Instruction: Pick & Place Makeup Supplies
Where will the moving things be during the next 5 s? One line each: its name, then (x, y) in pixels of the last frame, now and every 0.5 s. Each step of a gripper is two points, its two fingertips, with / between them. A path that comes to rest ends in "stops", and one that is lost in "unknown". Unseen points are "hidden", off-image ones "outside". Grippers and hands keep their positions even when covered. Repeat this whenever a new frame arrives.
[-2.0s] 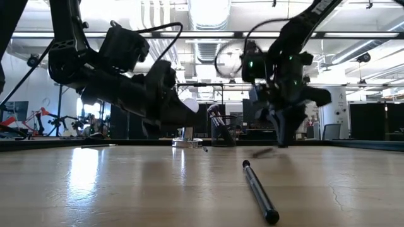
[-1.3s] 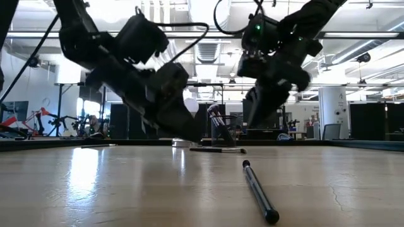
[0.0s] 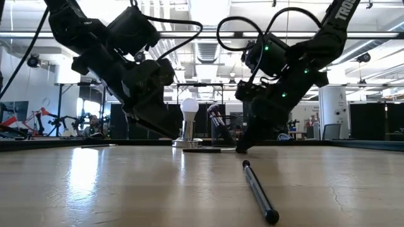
black makeup brush with silver ferrule: (215, 151) (211, 137) (205, 124) (204, 89) (209, 54) (221, 30) (228, 46) (230, 72) (225, 110) (225, 124) (224, 125)
robot's left gripper: (174, 134)/(175, 131) (171, 135)/(173, 131) (168, 133)/(169, 131) (184, 114)/(184, 113) (202, 71)/(202, 71) (214, 52)/(214, 52) (210, 64)/(212, 60) (202, 79)/(204, 74) (200, 82)/(202, 77) (198, 85)/(200, 81) (190, 92)/(192, 88)
robot's right gripper: (238, 153)/(239, 153) (243, 136)/(243, 136) (233, 119)/(232, 119) (247, 106)/(245, 105) (232, 39)/(233, 49) (223, 7)/(223, 18) (222, 21)/(222, 22) (225, 62)/(226, 63) (219, 103)/(219, 103) (219, 108)/(221, 109) (226, 100)/(228, 101)

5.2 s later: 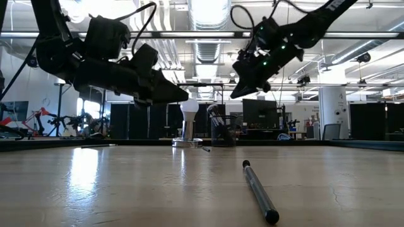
long black makeup brush: (259, 191) (259, 191) (259, 191) (259, 191) (257, 191) (196, 180) (193, 157) (193, 140) (189, 126) (181, 119) (178, 98)
robot's left gripper: (185, 97)/(186, 95) (185, 96)/(186, 95) (185, 98)/(185, 97) (185, 99)/(185, 98) (184, 100)/(185, 99) (184, 100)/(185, 99) (183, 103)/(183, 102) (175, 123)/(176, 115) (166, 133)/(168, 123) (161, 135)/(161, 132) (183, 107)/(184, 106)
robot's right gripper: (231, 98)/(231, 98) (250, 97)/(250, 98) (263, 100)/(256, 104) (253, 140)/(240, 141) (262, 165)/(247, 164) (259, 167)/(258, 167) (253, 144)/(253, 144) (236, 121)/(236, 121) (229, 117)/(229, 117) (222, 107)/(222, 107) (241, 76)/(241, 78)

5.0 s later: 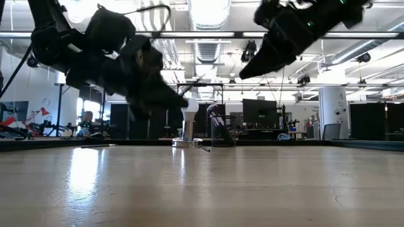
long black makeup brush: (178, 98) (188, 74) (199, 49) (207, 50) (215, 50) (223, 61) (231, 77) (225, 103) (223, 114) (223, 121) (223, 122)
robot's left gripper: (183, 107)/(184, 106) (203, 63)/(203, 63) (204, 61)/(204, 60) (204, 62)/(204, 60) (203, 65)/(203, 63) (197, 73)/(198, 72) stops
robot's right gripper: (241, 76)/(241, 78) (220, 34)/(221, 45) (199, 24)/(201, 33) (200, 28)/(200, 28) (212, 29)/(212, 30) (215, 38)/(215, 38) (226, 65)/(226, 65) (218, 92)/(218, 92) (218, 105)/(219, 105) (218, 101)/(220, 102) (225, 87)/(225, 87)

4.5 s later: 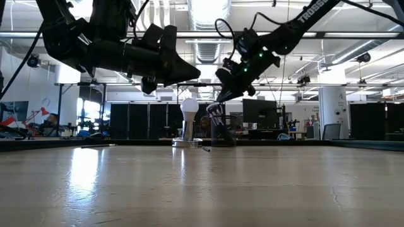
thin black makeup brush: (205, 149) (205, 149) (205, 149) (205, 149) (205, 149) (207, 149) (220, 149) (217, 94) (206, 38) (204, 35) (204, 44)
robot's left gripper: (196, 75)/(198, 73) (196, 75)/(198, 73) (196, 75)/(198, 73) (200, 68)/(202, 66) (200, 68)/(201, 67) (182, 75)/(182, 75) (169, 79)/(169, 79) (170, 65)/(170, 65) (186, 27)/(186, 26) (197, 14)/(197, 10) (198, 18)/(198, 17)
robot's right gripper: (218, 101)/(220, 102) (225, 87)/(225, 87) (226, 92)/(226, 92) (219, 121)/(219, 122) (208, 136)/(215, 139) (204, 151)/(209, 152) (221, 153)/(221, 153) (218, 96)/(218, 96) (208, 37)/(208, 38) (204, 23)/(204, 23) (206, 28)/(206, 29)

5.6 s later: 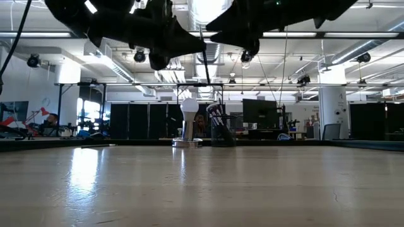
thin black makeup brush: (205, 55) (205, 55) (206, 55) (218, 81) (223, 104) (219, 119) (221, 124) stops
robot's left gripper: (202, 47)/(202, 47) (204, 46)/(204, 46) (199, 58)/(201, 54) (181, 70)/(184, 66) (175, 77)/(177, 74) (173, 81)/(175, 78) (164, 92)/(165, 91) (133, 114)/(133, 114) (111, 126)/(115, 126) (109, 139)/(113, 140) (111, 142)/(111, 142)
robot's right gripper: (207, 28)/(210, 38) (196, 29)/(199, 36) (199, 32)/(199, 32) (220, 60)/(220, 60) (214, 95)/(215, 95) (211, 104)/(212, 105) (217, 96)/(220, 97) (237, 80)/(237, 80) (249, 78)/(249, 78) stops

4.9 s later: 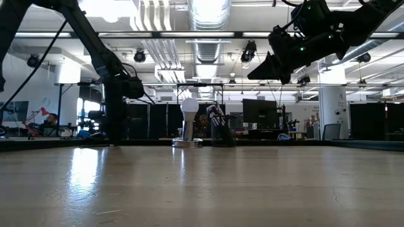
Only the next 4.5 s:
slim black silver-tipped makeup brush: (98, 146) (127, 118) (156, 91) (180, 68) (198, 56) (210, 59) (219, 70) (221, 93) (222, 116) (223, 124)
robot's left gripper: (110, 142)/(111, 142) (124, 125)/(124, 125) (159, 80)/(159, 80) (180, 39)/(180, 39) (197, 31)/(197, 31) (200, 32)/(200, 32) (185, 51)/(185, 51) (180, 60)/(180, 60) (179, 64)/(179, 64) (166, 63)/(166, 63)
robot's right gripper: (248, 78)/(248, 78) (250, 84)/(250, 84) (248, 79)/(248, 79) (215, 55)/(216, 61) (195, 40)/(197, 50) (196, 45)/(196, 46) (215, 60)/(215, 60) (215, 90)/(215, 90) (215, 107)/(217, 107) (224, 100)/(225, 100)

